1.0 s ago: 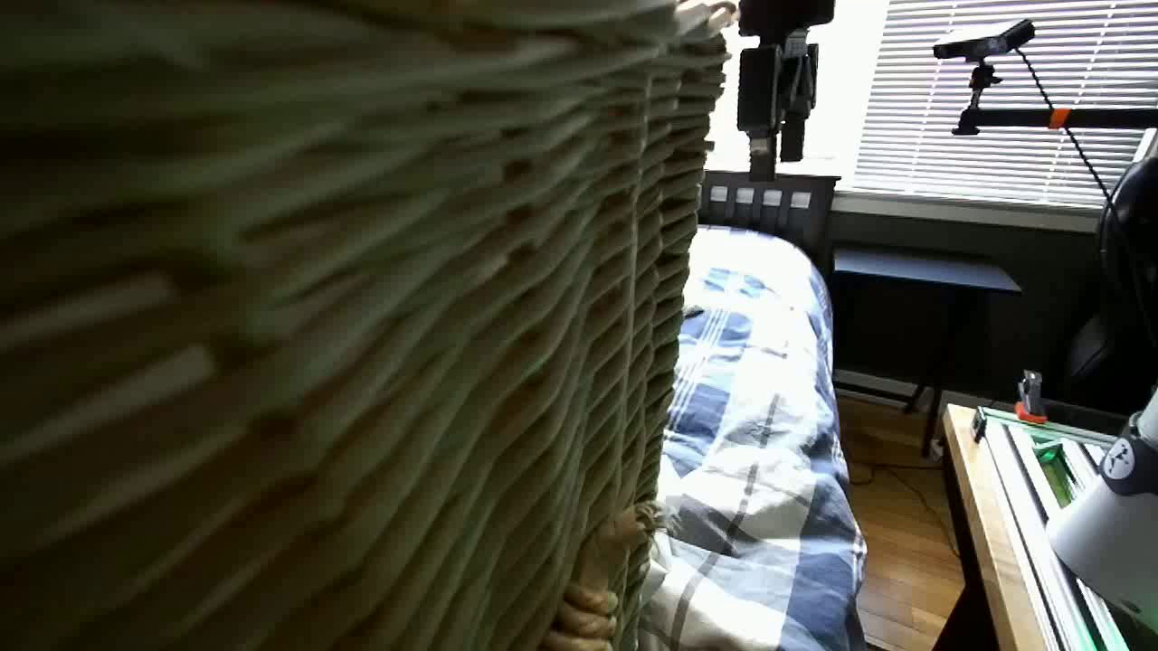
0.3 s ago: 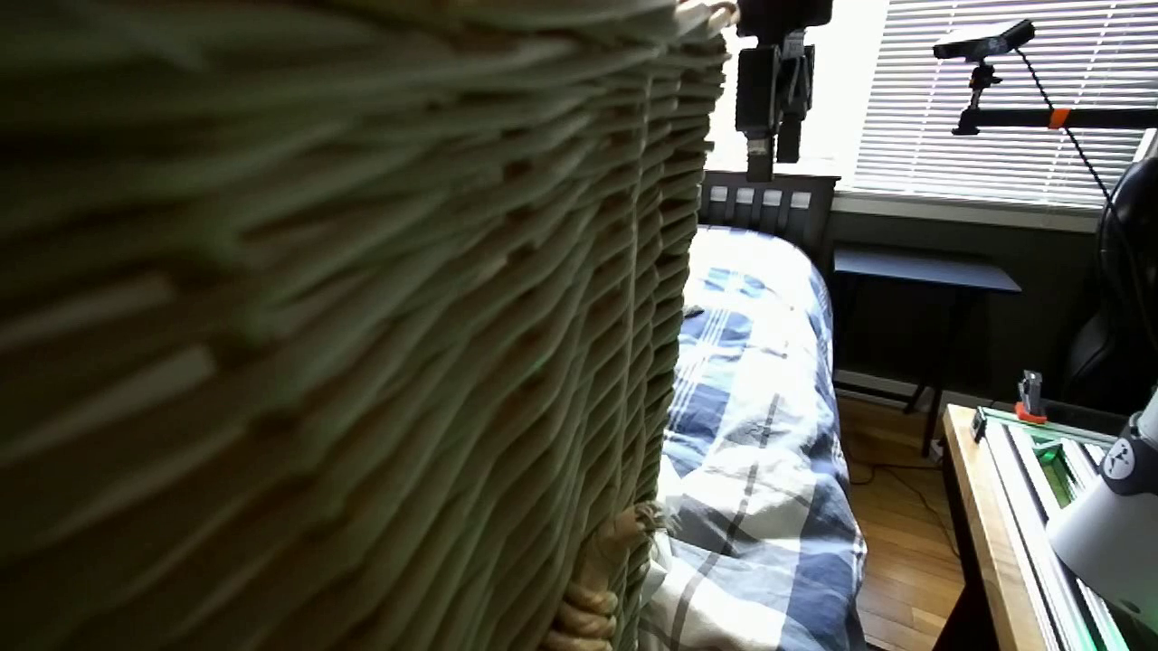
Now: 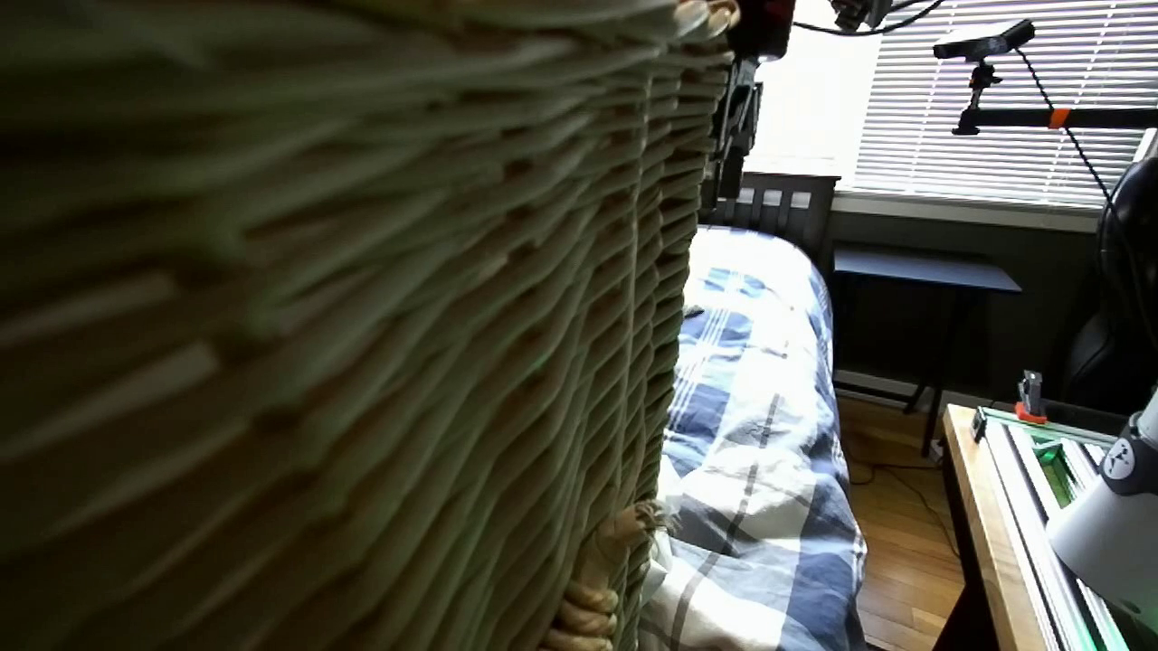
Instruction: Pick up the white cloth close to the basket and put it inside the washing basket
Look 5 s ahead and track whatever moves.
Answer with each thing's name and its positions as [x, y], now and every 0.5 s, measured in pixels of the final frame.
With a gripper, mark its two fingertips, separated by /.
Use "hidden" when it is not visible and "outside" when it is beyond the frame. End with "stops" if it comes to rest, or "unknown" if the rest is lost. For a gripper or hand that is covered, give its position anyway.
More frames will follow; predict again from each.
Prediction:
white cloth: [633, 524] [633, 524] [633, 524] [633, 524] [633, 524] [633, 524] [633, 524] [631, 525] [621, 523] [612, 512] hidden
black robot gripper: [698, 213]/[727, 195] [632, 296]/[663, 278] [610, 359]/[642, 338] [614, 365]/[642, 343] [604, 418]/[631, 392] [598, 451]/[625, 425] [592, 484]/[618, 457] [585, 508]/[606, 486] [583, 506]/[589, 499] [580, 468]/[586, 463] [568, 366]/[574, 362]

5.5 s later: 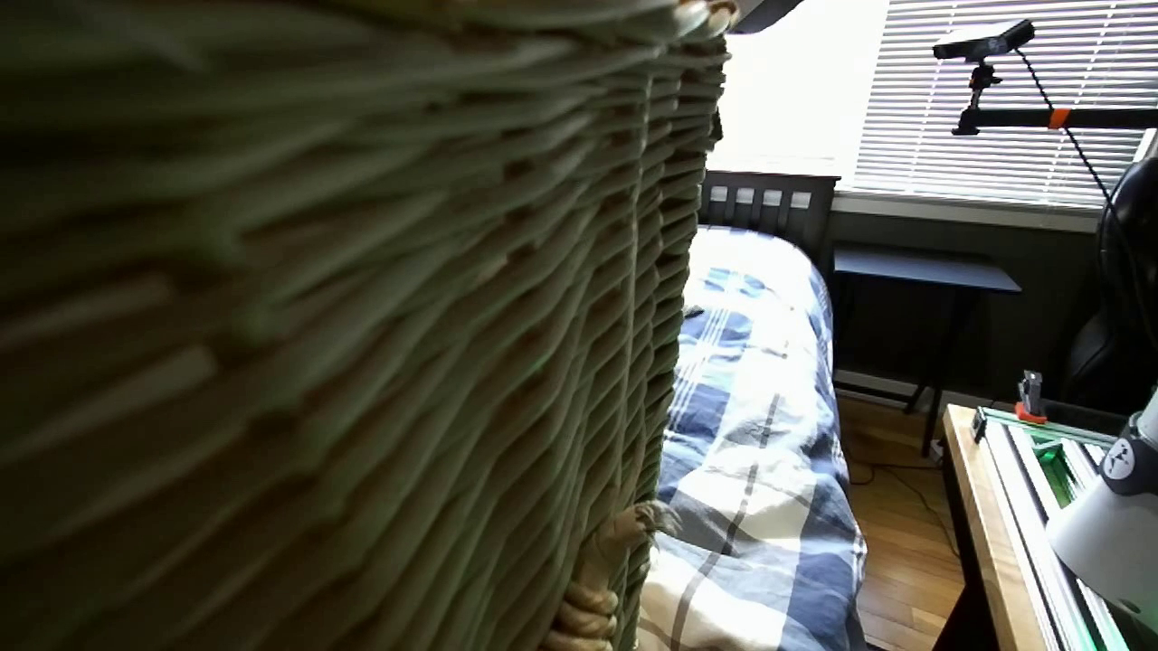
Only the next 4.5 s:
black robot gripper: [557, 271]/[563, 268] [514, 141]/[521, 139] [489, 63]/[496, 61] outside outside outside outside [398, 81]/[470, 76] [482, 137]/[542, 125] [598, 203]/[642, 186]

